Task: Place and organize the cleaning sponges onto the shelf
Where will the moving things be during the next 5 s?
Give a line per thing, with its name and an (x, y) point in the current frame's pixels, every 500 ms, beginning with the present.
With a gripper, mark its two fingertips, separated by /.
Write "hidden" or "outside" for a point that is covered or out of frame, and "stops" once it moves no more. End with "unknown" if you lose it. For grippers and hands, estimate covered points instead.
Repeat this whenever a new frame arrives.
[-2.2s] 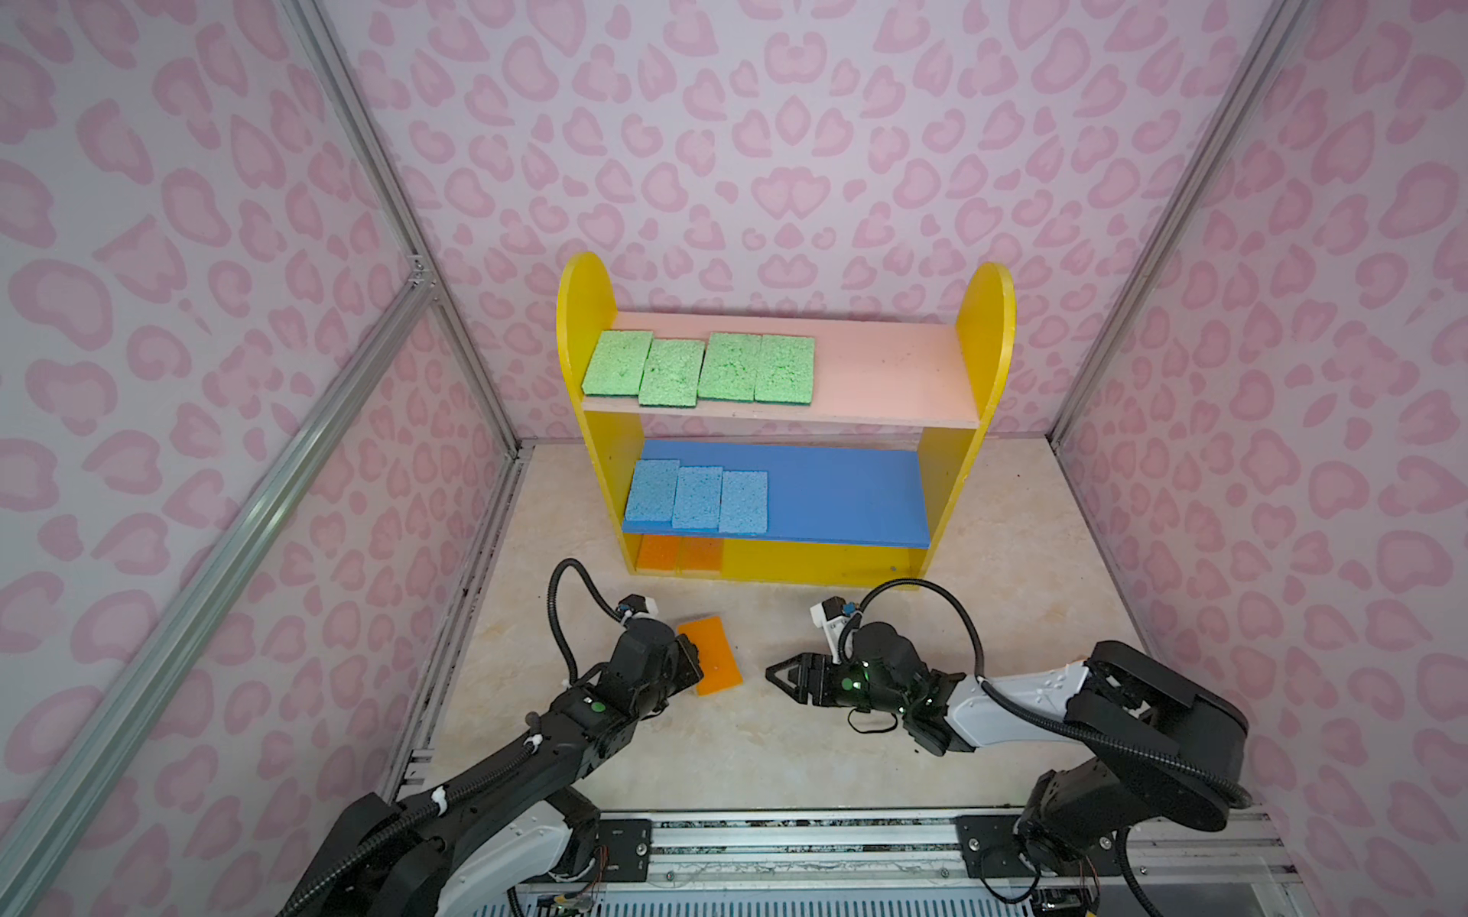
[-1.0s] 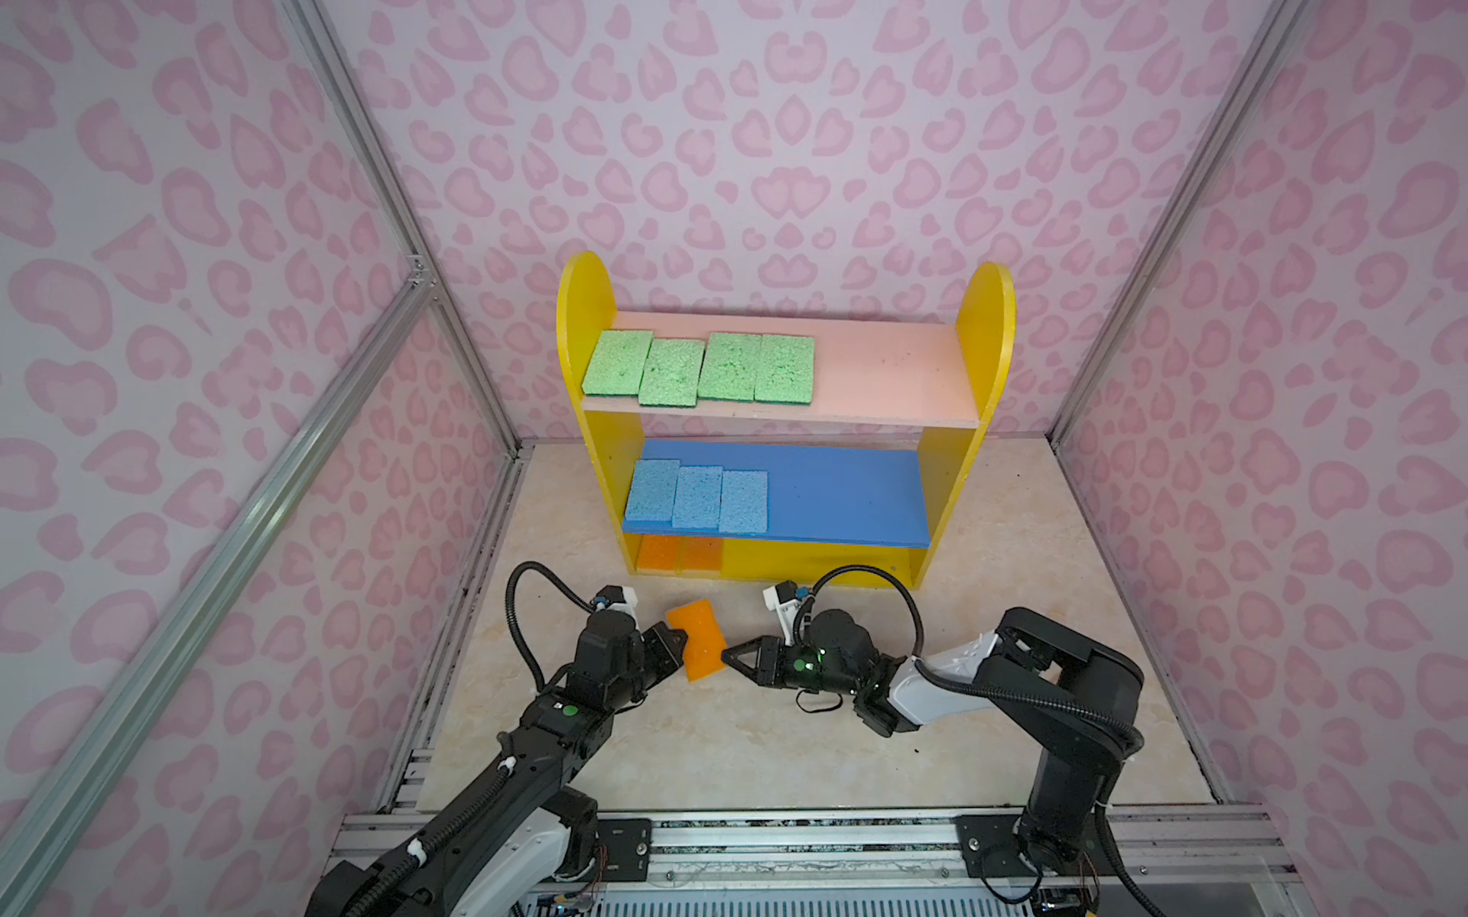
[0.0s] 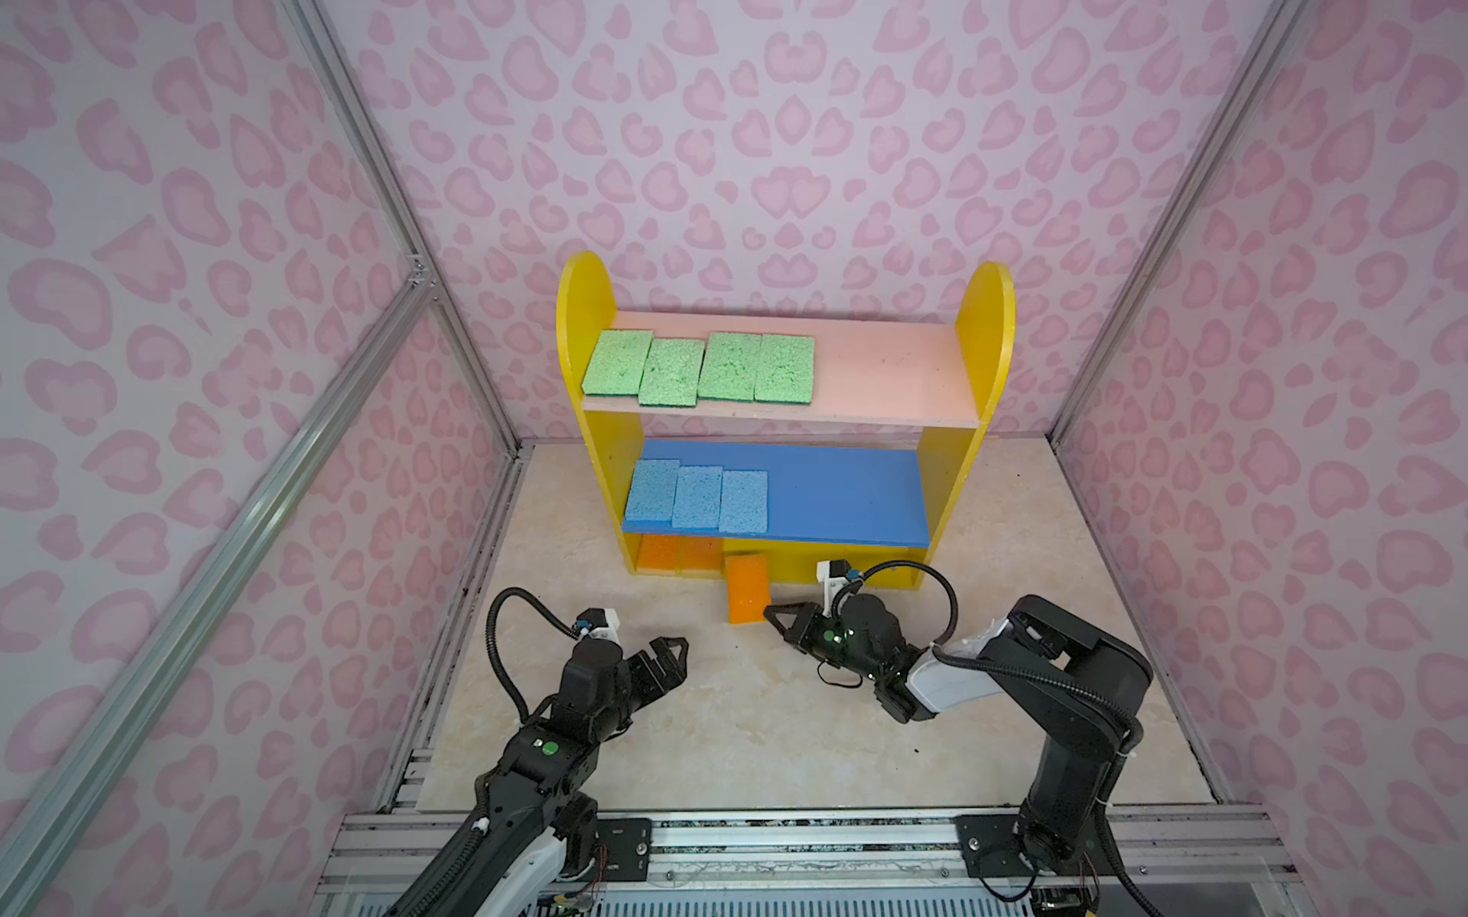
orange sponge: (745, 587) (743, 566) (745, 555) (743, 546) stops
robot's left gripper: (643, 667)/(686, 643) (639, 681)/(682, 657) (638, 684)/(682, 660) (638, 684)/(682, 661) (637, 684)/(682, 661) (637, 684)/(682, 661) (637, 684)/(682, 660) (637, 683)/(682, 660) (639, 682)/(684, 660) (685, 671)/(734, 659) (708, 652)/(757, 641)
robot's right gripper: (767, 610)/(767, 611) (761, 588)/(761, 589) (763, 579)/(764, 580) (762, 570)/(762, 570) (755, 561)/(757, 565) (753, 560)/(762, 571) (763, 577)/(765, 580) (759, 570)/(760, 572) (767, 587)/(776, 594) (836, 610)/(854, 616) (993, 634)/(1018, 652)

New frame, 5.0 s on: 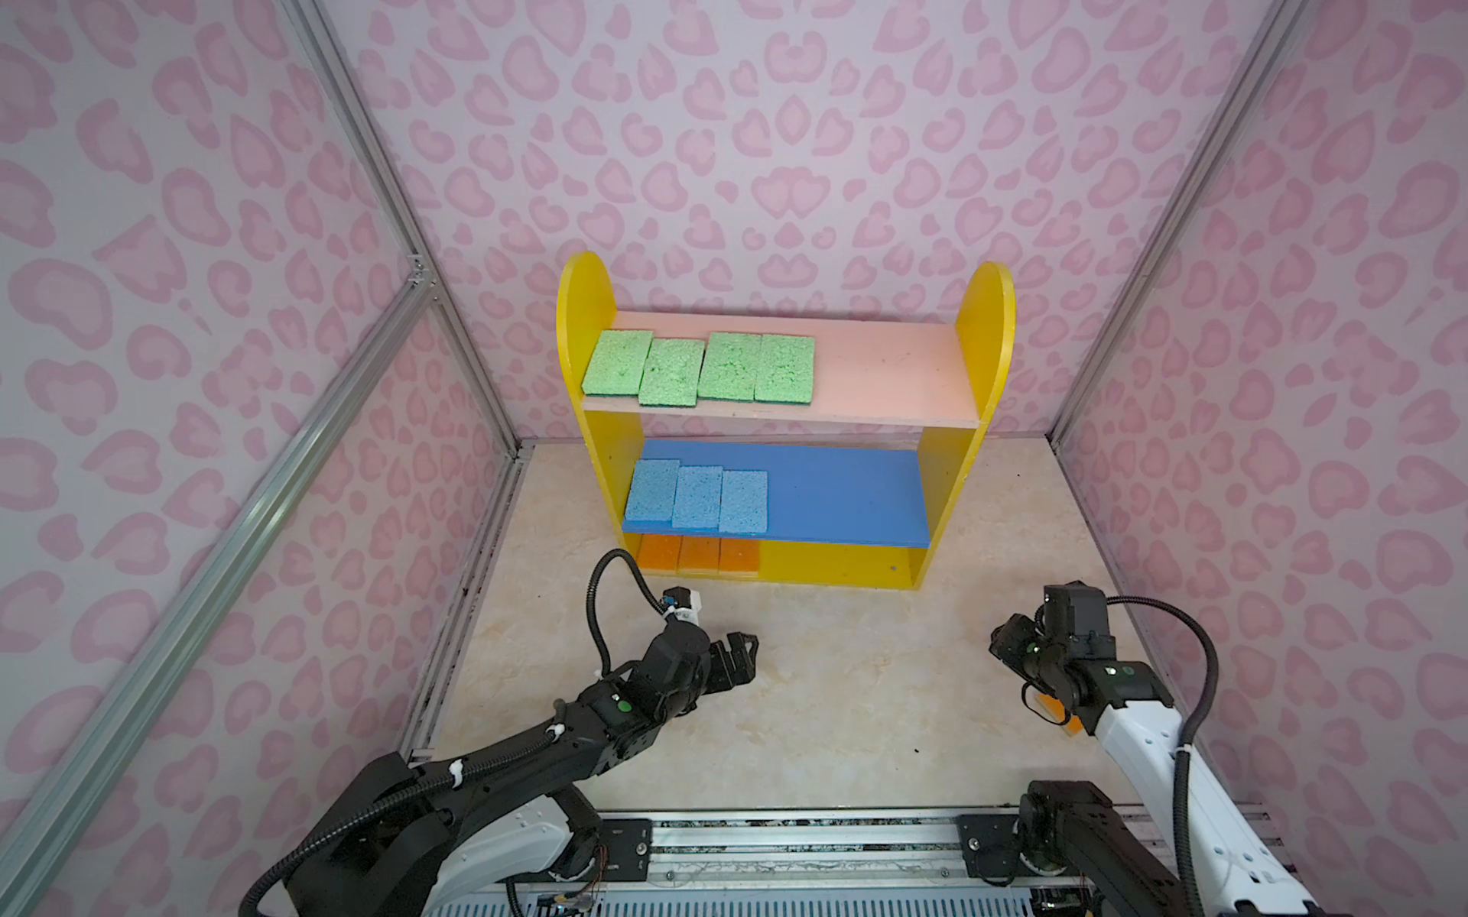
orange sponge: (1083, 697) (1083, 697) (1073, 688) (995, 668) (889, 651) (858, 650) (827, 649) (814, 649) (814, 649) (809, 636) (773, 623)
robot's left gripper: (708, 652)/(757, 641) (704, 659)/(754, 648) (709, 658)/(756, 646) (700, 655)/(745, 638) (675, 665)/(717, 644) (690, 678)/(723, 668) (752, 658)/(787, 655) (772, 658)/(803, 656) (787, 659)/(802, 658) (802, 649)/(803, 649) (748, 633)/(749, 633)
robot's right gripper: (993, 634)/(1018, 652) (1026, 668)/(1052, 695) (1043, 696)/(1043, 696) (964, 655)/(965, 656) (814, 663)/(818, 664) (769, 643)/(790, 647) (884, 616)/(903, 627) (919, 637)/(936, 651) (913, 642)/(930, 656) (882, 643)/(901, 655) (829, 635)/(848, 643)

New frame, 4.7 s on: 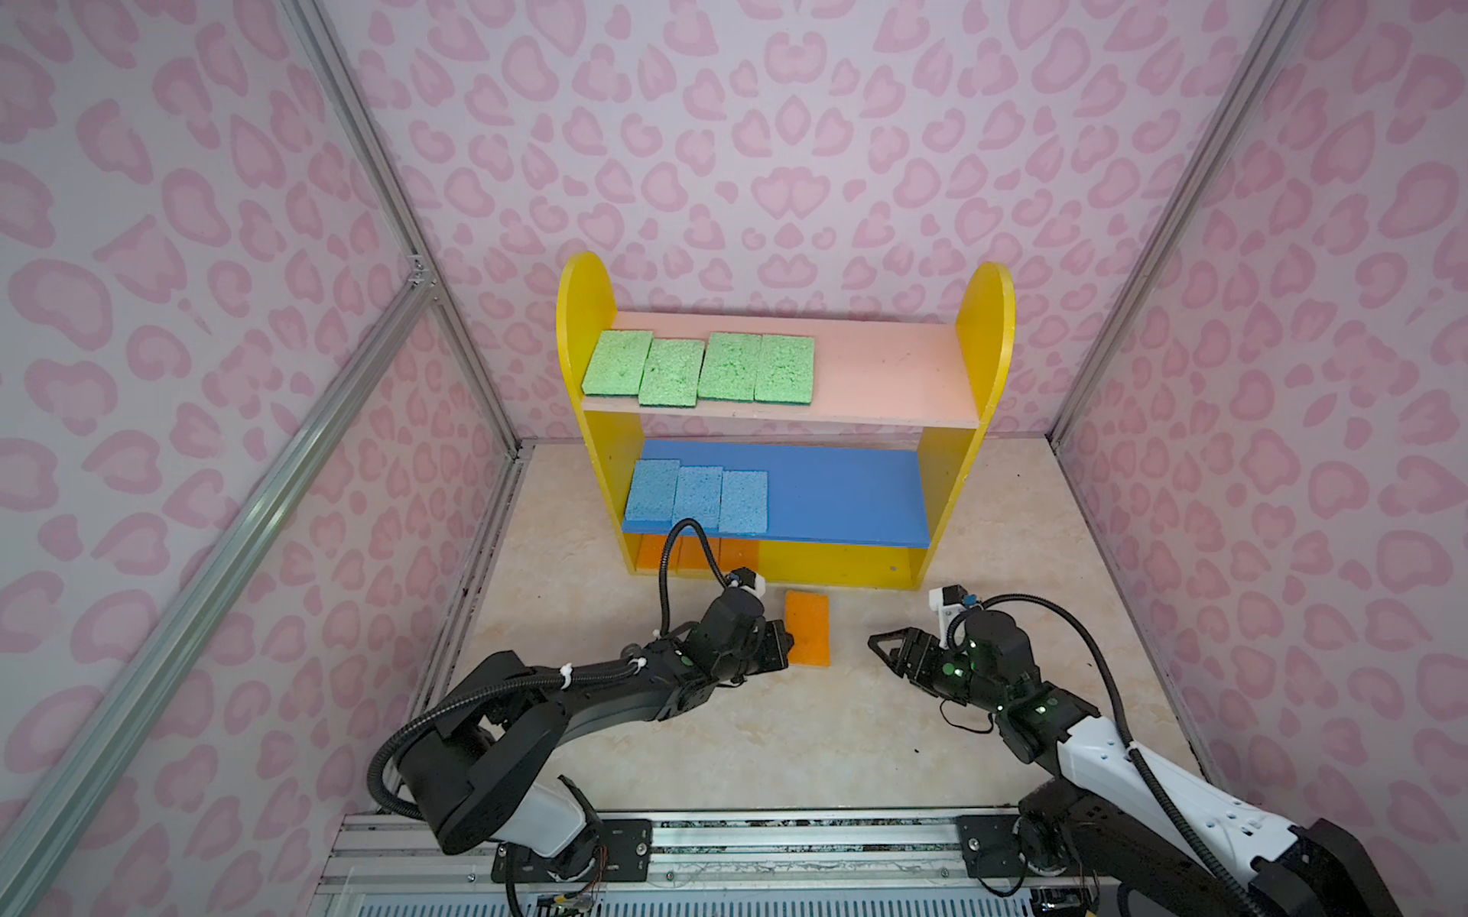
orange sponge: (805, 628) (752, 620) (700, 612) (698, 610) (703, 606) (732, 598) (760, 590) (780, 583) stops
robot's left gripper: (792, 641)/(793, 641) (715, 627)/(716, 627) (688, 628)/(689, 628) (690, 629)/(690, 629) (688, 625)/(688, 624) (674, 637)/(697, 622) (650, 656)/(686, 637) (647, 661)/(684, 642) stops
robot's right gripper: (870, 642)/(889, 654) (780, 635)/(799, 641) (725, 635)/(739, 639) (718, 631)/(727, 635) (718, 631)/(726, 635) (736, 636)/(736, 636) (781, 628)/(782, 628) (794, 606)/(794, 607) (799, 604)/(803, 609) (812, 607)/(824, 621) (805, 623)/(814, 638)

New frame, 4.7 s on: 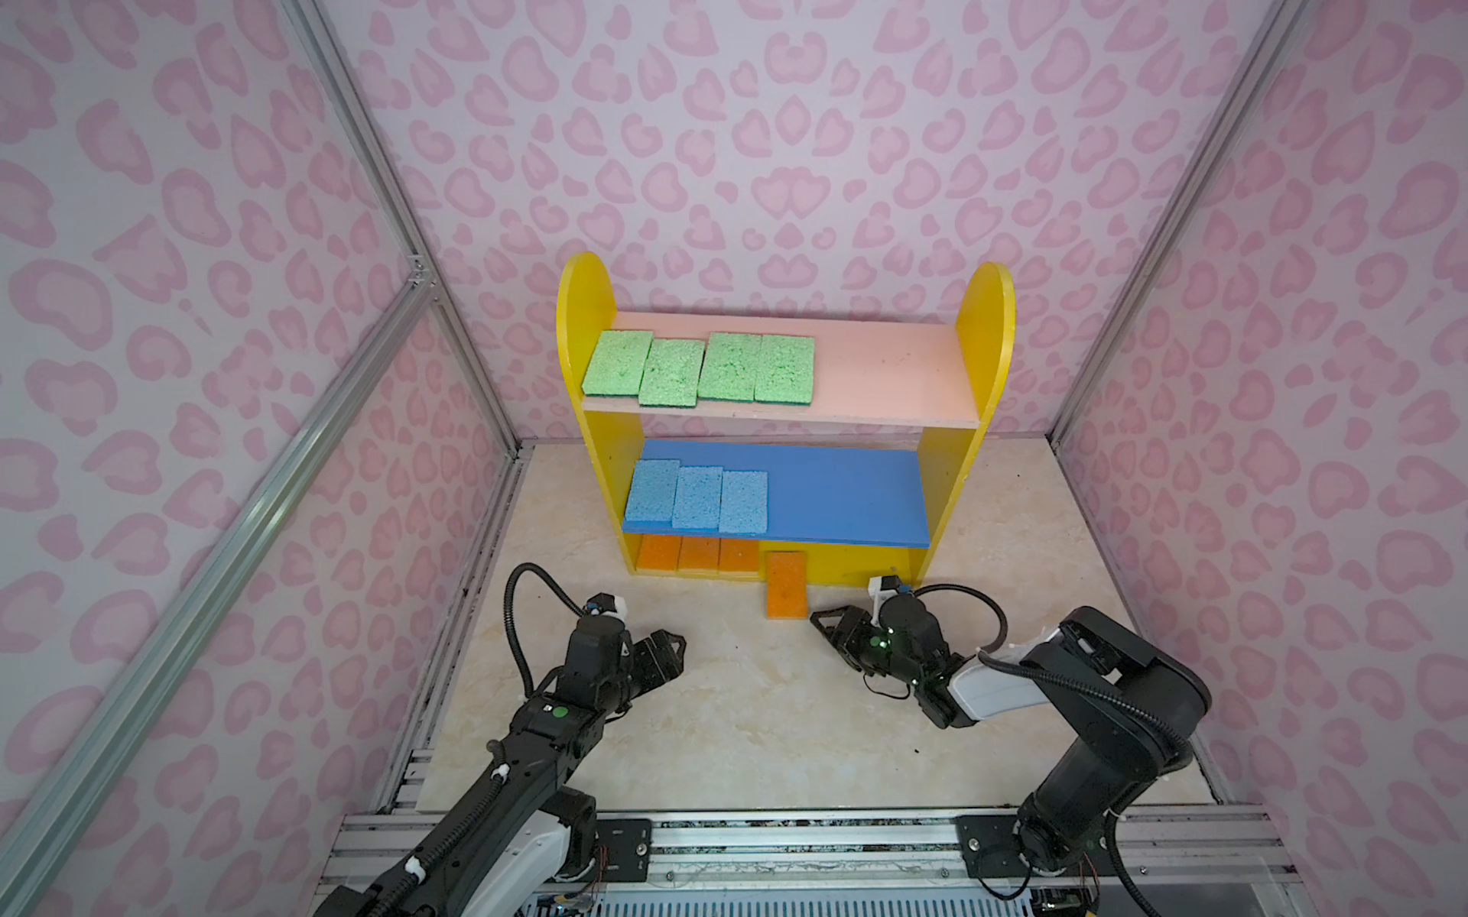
orange sponge: (787, 585) (787, 581) (787, 577) (786, 569) (784, 557) (781, 546) stops
robot's left gripper: (647, 660)/(684, 641) (644, 668)/(680, 648) (645, 673)/(681, 653) (646, 675)/(682, 655) (646, 671)/(682, 652) (645, 673)/(682, 653) (645, 671)/(681, 652) (639, 660)/(678, 640) (593, 639)/(644, 612) (523, 619)/(585, 589) (549, 577)/(613, 559)
robot's right gripper: (813, 617)/(824, 630) (795, 614)/(802, 628) (799, 609)/(799, 610) (807, 597)/(807, 597) (800, 581)/(800, 582) (792, 573)/(793, 574) (782, 567)/(785, 578) (786, 569)/(793, 585) (799, 607)/(813, 618) (875, 583)/(926, 576) (995, 565)/(1054, 586)

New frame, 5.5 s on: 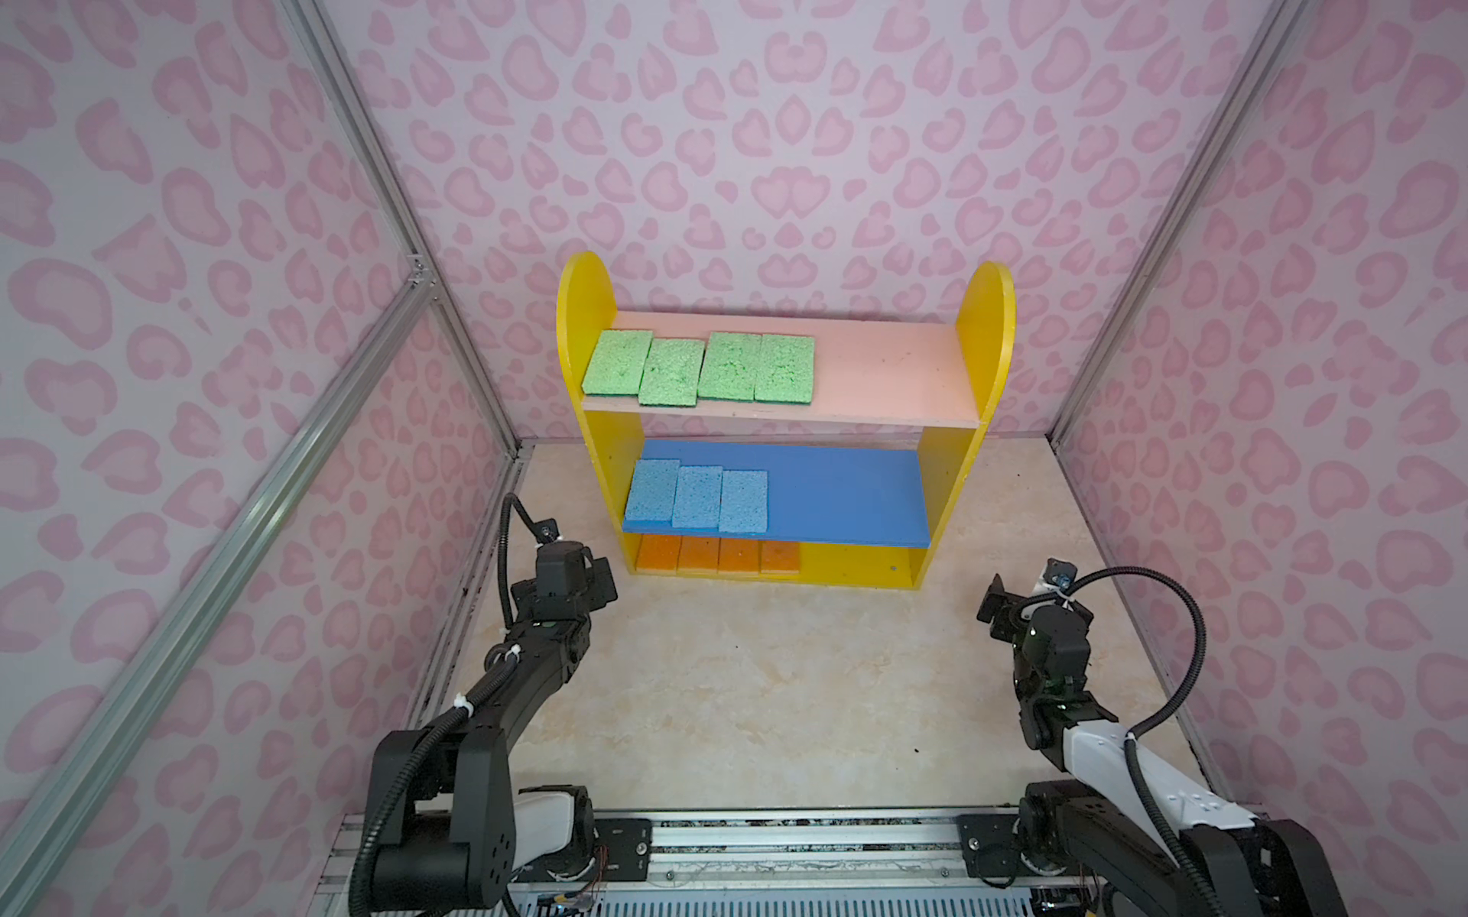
robot's left gripper: (538, 584)/(596, 567) (554, 561)/(609, 550) (542, 584)/(599, 568) (559, 563)/(616, 554) stops
robot's right gripper: (997, 580)/(1059, 596) (996, 571)/(1057, 587) (984, 576)/(1044, 589) (986, 539)/(1045, 551) (976, 554)/(1035, 563) stops

